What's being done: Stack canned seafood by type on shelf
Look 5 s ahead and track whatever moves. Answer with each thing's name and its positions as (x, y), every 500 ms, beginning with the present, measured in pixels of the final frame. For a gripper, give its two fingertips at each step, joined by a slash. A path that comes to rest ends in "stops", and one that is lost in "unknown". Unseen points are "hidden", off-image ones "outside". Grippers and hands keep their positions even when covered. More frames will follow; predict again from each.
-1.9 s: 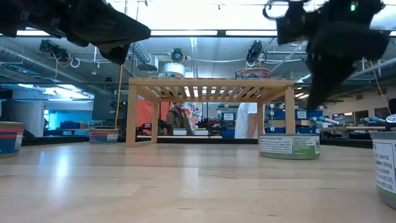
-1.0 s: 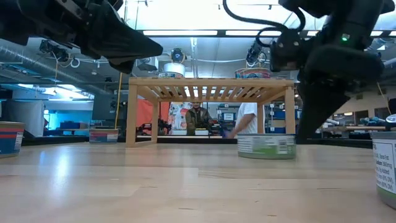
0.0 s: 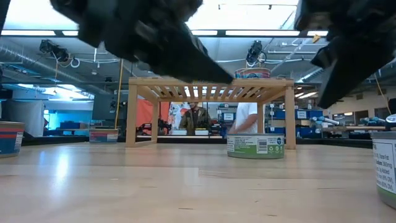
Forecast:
green-label tuna can: (256, 146) (256, 146) (256, 146) (254, 146) (248, 141) (243, 129) (251, 120) (260, 108) (265, 100) (266, 95) (267, 96)
robot's left gripper: (230, 81)/(230, 81) (256, 124)/(254, 128) (245, 128)/(244, 136) (243, 136)/(242, 144) (240, 134)/(240, 134) (247, 104)/(247, 104) (254, 90)/(254, 90) (261, 76)/(261, 76) (268, 64)/(268, 64) (271, 58)/(271, 57) (262, 31)/(261, 25)
robot's right gripper: (323, 108)/(323, 108) (331, 104)/(330, 104) (331, 104)/(330, 104) (330, 104)/(330, 104) (329, 104)/(329, 104) (300, 87)/(297, 88) (289, 79)/(282, 80) (294, 97)/(280, 89) (287, 94)/(277, 85) (282, 89)/(275, 84) (283, 90)/(275, 85)

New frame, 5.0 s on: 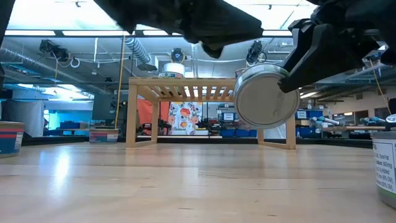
green-label tuna can: (267, 96) (254, 95) (192, 24) (178, 42) (164, 61) (164, 68) (165, 73) (165, 74) stops
robot's left gripper: (262, 31)/(261, 25) (182, 30)/(179, 24) (147, 38)/(143, 33) (148, 35)/(143, 30) (148, 37)/(143, 32) stops
robot's right gripper: (283, 90)/(275, 85) (270, 87)/(265, 84) (204, 16)/(203, 16) (185, 24)/(187, 19) (165, 61)/(166, 53) (169, 76)/(170, 67) (166, 77)/(170, 66) (159, 60)/(163, 58) (162, 73)/(163, 73) (164, 78)/(164, 78) (165, 77)/(165, 77)

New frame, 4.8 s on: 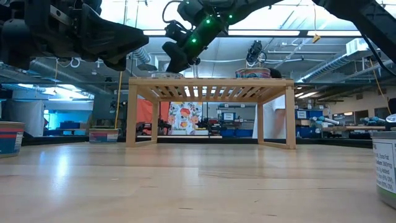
robot's left gripper: (147, 39)/(142, 34) (147, 40)/(142, 35) (144, 37)/(139, 32) (144, 41)/(138, 36) (146, 44)/(141, 39) (153, 47)/(151, 45) (142, 61)/(142, 62) (109, 69)/(109, 69) (111, 94)/(111, 94) (107, 119)/(107, 119) (97, 131)/(97, 131)
robot's right gripper: (165, 79)/(166, 79) (165, 61)/(165, 61) (152, 62)/(152, 62) (185, 63)/(185, 63) (245, 56)/(245, 57) (269, 52)/(269, 52) (279, 62)/(278, 62) (281, 60)/(281, 60) (277, 62)/(277, 62) stops

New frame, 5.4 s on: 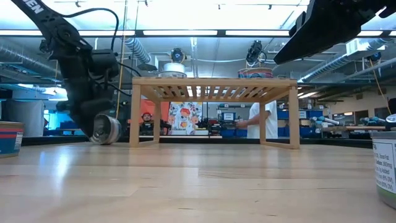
green-label tuna can: (172, 76) (180, 76) stops
blue and pink salmon can: (105, 129) (118, 129) (128, 129) (133, 129) stops
wooden slatted shelf: (215, 112) (225, 112) stops
blue and pink salmon can: (255, 74) (263, 74) stops
robot's left gripper: (91, 137)/(91, 137) (106, 127)/(106, 127) (122, 101)/(122, 101) (133, 105)/(133, 109) (140, 112)/(139, 117) (138, 117)/(137, 122) (133, 120)/(132, 124) (112, 130)/(109, 132) (120, 115)/(117, 119) (145, 109)/(145, 109) (140, 123)/(140, 123)

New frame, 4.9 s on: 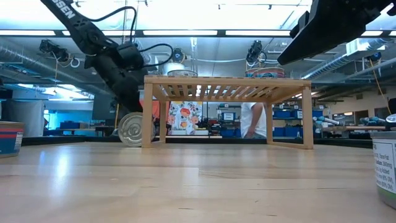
robot's left gripper: (146, 120)/(146, 119) (130, 129)/(130, 128) (121, 134)/(121, 134) (119, 130)/(119, 130) (118, 115)/(118, 115) (124, 126)/(124, 126) (146, 127)/(146, 127) (164, 108)/(164, 108) (138, 69)/(138, 69) (114, 86)/(114, 86) (114, 84)/(114, 84)
robot's right gripper: (281, 62)/(281, 63) (282, 62)/(281, 62) (284, 61)/(283, 61) (283, 60)/(283, 61) (279, 52)/(278, 53) (278, 51)/(278, 52) (270, 51)/(270, 51) (227, 71)/(227, 72) (199, 56)/(203, 64) (143, 87)/(165, 95) (122, 118)/(160, 118)

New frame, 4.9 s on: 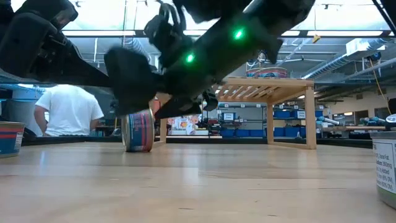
blue and pink salmon can: (138, 129) (137, 129) (136, 129) (129, 129) stops
robot's left gripper: (114, 84)/(114, 84) (114, 84)/(114, 84) (114, 84)/(114, 84) (114, 84)/(114, 84) (115, 84)/(115, 84) (119, 100)/(122, 99) (112, 109)/(123, 111) (111, 118)/(128, 118) (114, 122)/(133, 122) (116, 123)/(136, 123) (112, 133)/(125, 136)
robot's right gripper: (118, 114)/(156, 117) (122, 117)/(157, 121) (126, 121)/(147, 122) (128, 120)/(140, 119) (133, 92)/(144, 92) (131, 94)/(150, 92) (134, 99)/(154, 95) stops

